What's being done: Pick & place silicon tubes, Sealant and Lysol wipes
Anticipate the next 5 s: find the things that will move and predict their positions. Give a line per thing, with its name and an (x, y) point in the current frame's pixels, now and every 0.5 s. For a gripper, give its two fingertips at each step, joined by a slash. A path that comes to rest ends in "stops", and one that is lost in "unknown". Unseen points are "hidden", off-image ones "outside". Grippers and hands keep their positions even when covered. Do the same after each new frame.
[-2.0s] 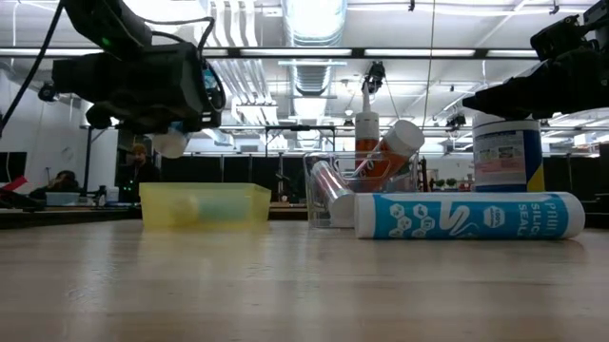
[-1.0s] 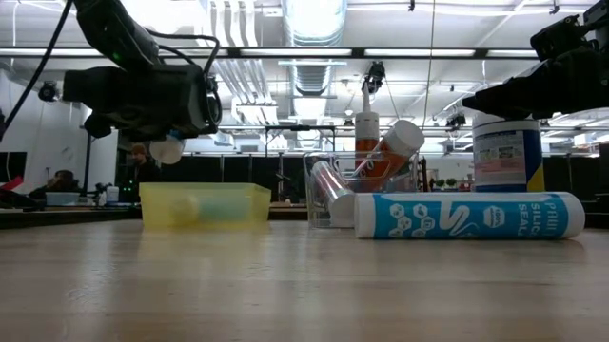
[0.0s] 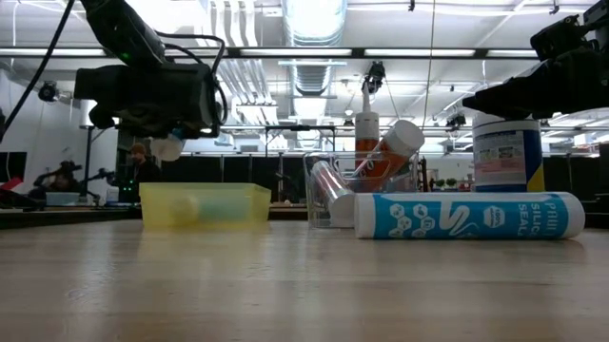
blue silicone sealant tube: (182, 134) (185, 175) (188, 208) stops
blue silicone sealant tube: (469, 216) (469, 216) (469, 216) (469, 216) (469, 216) (473, 216) (505, 216) (519, 216) (516, 215) (500, 199) (436, 95)
robot's left gripper: (167, 131)/(189, 131) (163, 129)/(193, 131) (170, 125)/(198, 128) (246, 115)/(268, 113) (314, 58)/(323, 47) (372, 108)/(382, 104) (441, 197)/(453, 198) (438, 225)/(453, 227) (430, 226)/(446, 231) (444, 182)/(446, 182) (380, 57)/(386, 71)

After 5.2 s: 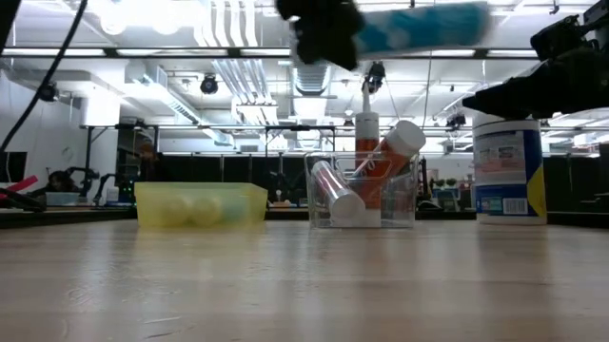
blue silicone sealant tube: (188, 208) (188, 208) (188, 208) (188, 208) (188, 208) (188, 208) (187, 208) (179, 209) (174, 209) stops
blue silicone sealant tube: (398, 31) (244, 7) (202, 47) (183, 90) (186, 95) (191, 115) (191, 158) (203, 196) (205, 208) (200, 209) (199, 209)
robot's left gripper: (328, 32)/(338, 46) (223, 22)/(242, 32) (177, 72)/(198, 73) (166, 110)/(188, 110) (167, 112)/(188, 112) (172, 121)/(193, 122) (167, 124)/(201, 125) (167, 125)/(202, 125) (197, 94)/(229, 93) (202, 80)/(229, 87) (219, 115)/(233, 119)

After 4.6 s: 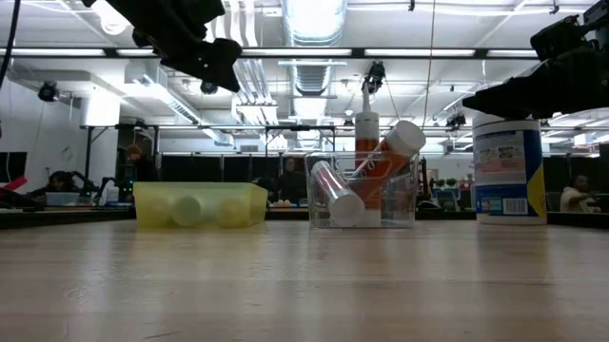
robot's left gripper: (202, 80)/(230, 87) (237, 107)/(242, 105) (255, 90)/(245, 83) (254, 92)/(245, 85) (224, 35)/(221, 9) (215, 23)/outside (224, 39)/(224, 1) (199, 25)/outside (166, 26)/outside outside (138, 14)/outside

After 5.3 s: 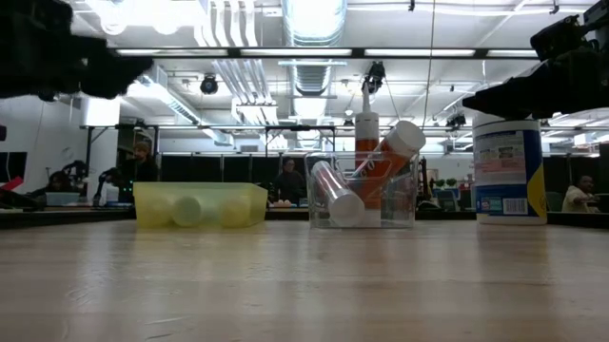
robot's left gripper: (148, 61)/(109, 38) (152, 89)/(120, 69) stops

